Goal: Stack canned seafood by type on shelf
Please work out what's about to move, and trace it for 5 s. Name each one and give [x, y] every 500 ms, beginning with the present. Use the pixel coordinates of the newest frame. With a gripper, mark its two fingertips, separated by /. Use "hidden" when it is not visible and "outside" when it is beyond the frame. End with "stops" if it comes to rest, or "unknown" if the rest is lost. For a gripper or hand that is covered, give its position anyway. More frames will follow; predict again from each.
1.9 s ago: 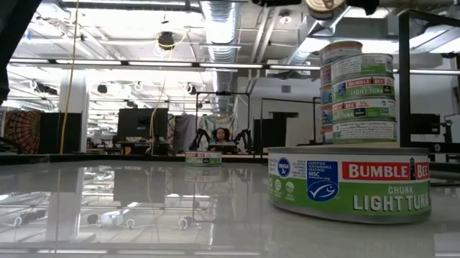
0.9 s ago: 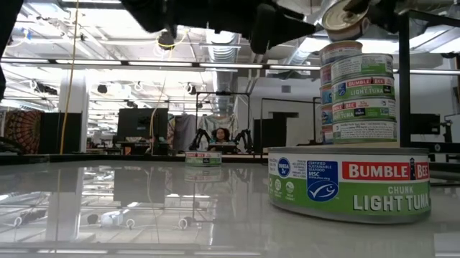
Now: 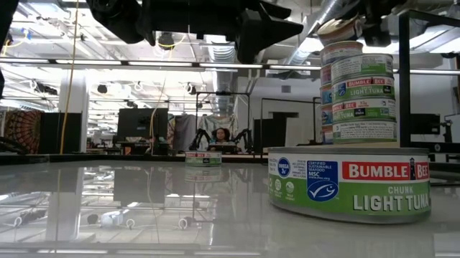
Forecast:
robot's left gripper: [291, 15]/[301, 29] [291, 17]/[301, 31] [291, 20]/[301, 34] [291, 23]/[301, 35] [291, 26]/[300, 39] [260, 30]/[263, 41] [210, 73]/[206, 79] [204, 75]/[200, 78] [201, 78]/[191, 75] [208, 95]/[199, 100] [192, 50]/[185, 45]
robot's right gripper: [336, 21]/[341, 39] [335, 28]/[343, 48] [336, 25]/[347, 51] [342, 25]/[357, 52] [344, 23]/[359, 49] outside/[389, 22] outside/[383, 26] outside outside outside/[294, 22] [286, 63]/[266, 86]

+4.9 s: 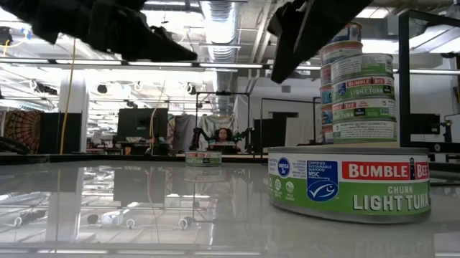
green Bumble Bee tuna can: [349, 185] [349, 185] [349, 185] [344, 180] [317, 155] [291, 140] [279, 140] [275, 140] [274, 140] [279, 123] [289, 83]
robot's left gripper: [200, 60]/[191, 59] [181, 28]/[175, 13] [182, 29]/[174, 15] [182, 30]/[174, 15] [182, 30]/[174, 15] [182, 30]/[174, 16] [181, 32]/[174, 16] [181, 35]/[174, 20] stops
robot's right gripper: [287, 53]/[268, 77] [284, 130]/[264, 137] [284, 143]/[276, 146] [291, 142]/[283, 145] [289, 169]/[284, 169] [287, 169]/[287, 168] [283, 54]/[280, 65] [274, 64]/[279, 95] [249, 84]/[262, 106] [265, 115]/[269, 124] [288, 94]/[283, 100]

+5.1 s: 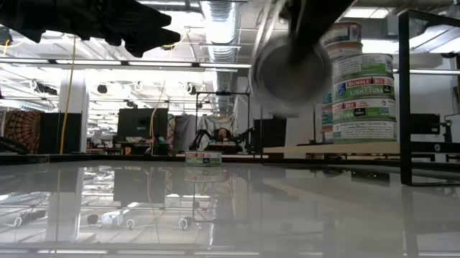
green Bumble Bee tuna can: [291, 75] [333, 25] [334, 17] [352, 21] [359, 41] [364, 44] [361, 46] stops
robot's left gripper: [181, 37]/[173, 22] [181, 37]/[173, 23] [181, 37]/[173, 22] [180, 37]/[173, 23] [181, 37]/[173, 23] [181, 37]/[173, 22] [181, 37]/[173, 22] [181, 38]/[174, 23] [190, 89]/[190, 89] [203, 139]/[197, 152] [192, 156]/[190, 159]
robot's right gripper: [290, 69]/[285, 76] [339, 18]/[329, 12] [339, 14]/[331, 6] [355, 17]/[347, 11] [368, 43]/[361, 37] [381, 44]/[367, 39] [379, 33]/[365, 30] [367, 36]/[357, 32] outside outside outside

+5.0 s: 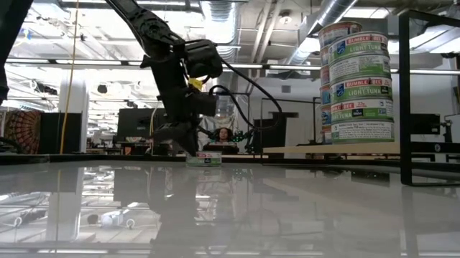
green Bumble Bee tuna can: [203, 158] [185, 147] [169, 146] [161, 146] [187, 110] [233, 50] [270, 1] hidden [326, 0] hidden hidden
robot's left gripper: [192, 156]/[190, 159] [170, 165]/[170, 165] [181, 108]/[179, 110] [170, 131]/[165, 134] [168, 136]/[166, 136] [218, 74]/[216, 69] outside outside outside outside outside

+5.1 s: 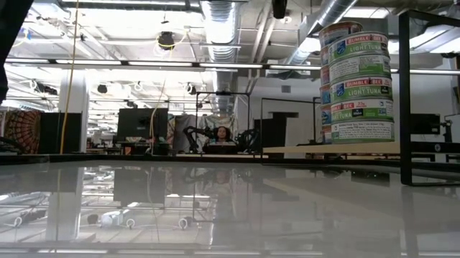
robot's left gripper: outside outside outside outside outside [299, 18]/[303, 20] [261, 36]/[264, 44] [253, 16]/[254, 19] [255, 27]/[257, 30] stops
robot's right gripper: outside outside outside outside outside outside outside/[365, 3] outside/[364, 1] outside/[368, 18] [374, 6]/[375, 27] outside/[372, 19]

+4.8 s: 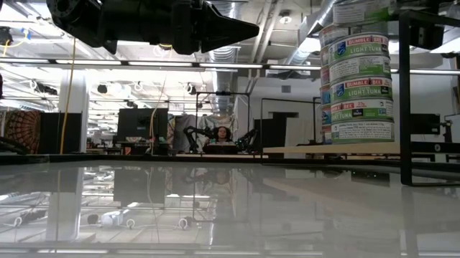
green Bumble Bee tuna can: [363, 12] [356, 23] [356, 24] [362, 23] [364, 23] [360, 25] stops
robot's left gripper: [257, 29]/[258, 31] [256, 30]/[258, 32] [256, 32]/[258, 35] [256, 34]/[257, 37] [256, 33]/[257, 36] [256, 33]/[257, 35] [256, 34]/[257, 36] [256, 35]/[257, 37] [246, 29]/[244, 29] [193, 33]/[187, 23] [189, 40]/[182, 29]
robot's right gripper: outside/[373, 17] [364, 6]/[367, 28] [362, 13]/[366, 34] [369, 10]/[375, 41] [370, 6]/[378, 37] [357, 23]/[369, 50] [348, 22]/[359, 49] [352, 16]/[364, 43] [381, 2]/[383, 32] [376, 0]/[371, 22] outside/[384, 14]

